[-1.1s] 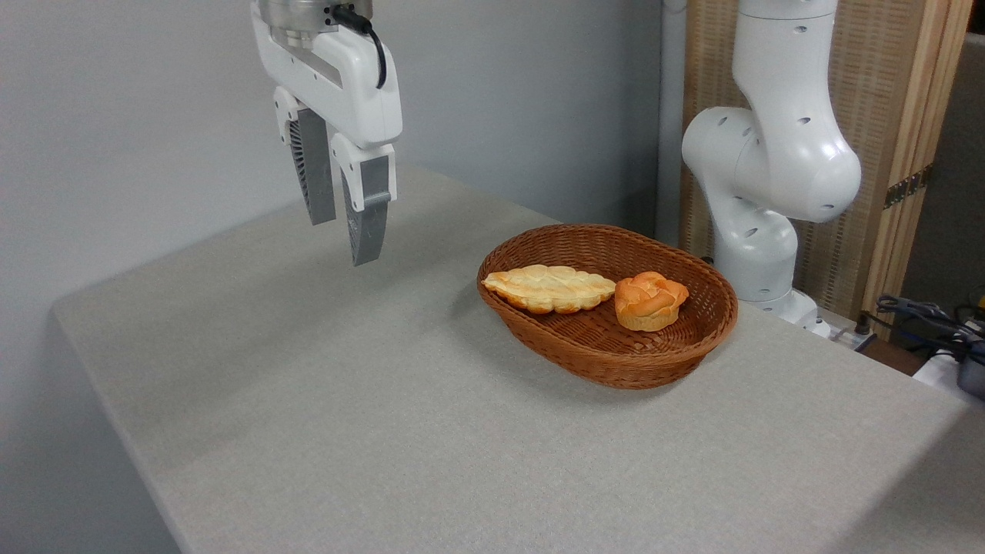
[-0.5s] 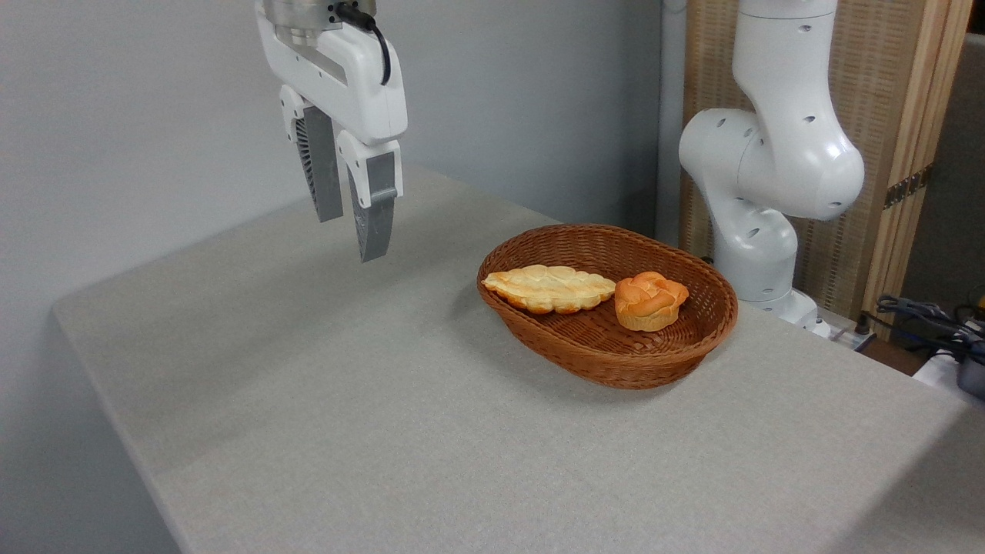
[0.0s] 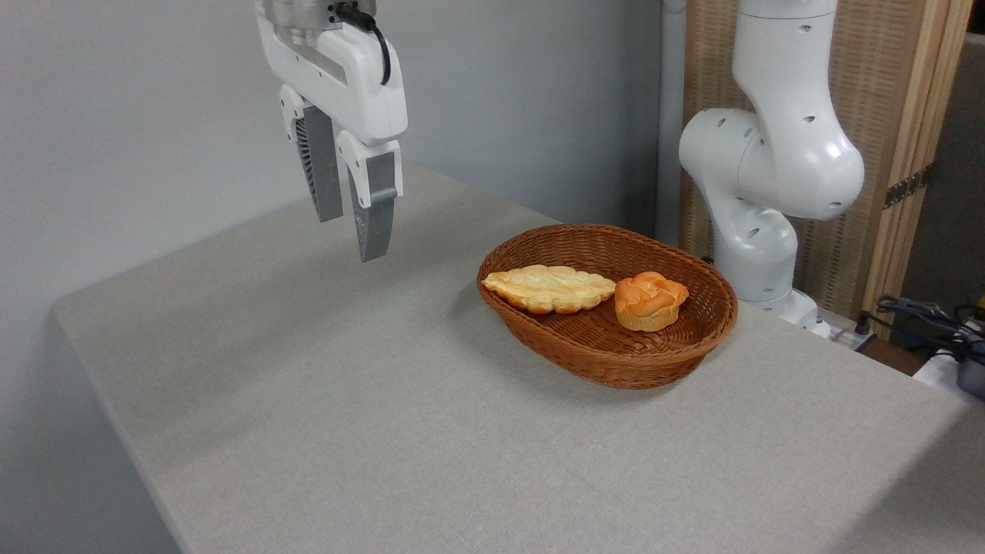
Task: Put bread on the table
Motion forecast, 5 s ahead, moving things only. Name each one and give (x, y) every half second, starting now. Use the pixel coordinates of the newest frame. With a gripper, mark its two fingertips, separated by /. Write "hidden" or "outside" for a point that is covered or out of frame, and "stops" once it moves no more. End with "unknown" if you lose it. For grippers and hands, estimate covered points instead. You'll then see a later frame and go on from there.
long golden pastry bread: (548, 288) (548, 288) (548, 288) (548, 288) (549, 288) (551, 289) (551, 290) (552, 284) (536, 262) (459, 260) (414, 285)
robot gripper: (374, 259)/(331, 218) (391, 252)/(346, 215) (443, 262)/(403, 227) (512, 275)/(482, 239) (548, 295)/(528, 258) (545, 310)/(535, 269) (546, 312)/(542, 274) (546, 299)/(544, 270) (529, 271)/(528, 245) (456, 266)/(455, 242) (416, 293)/(409, 268)

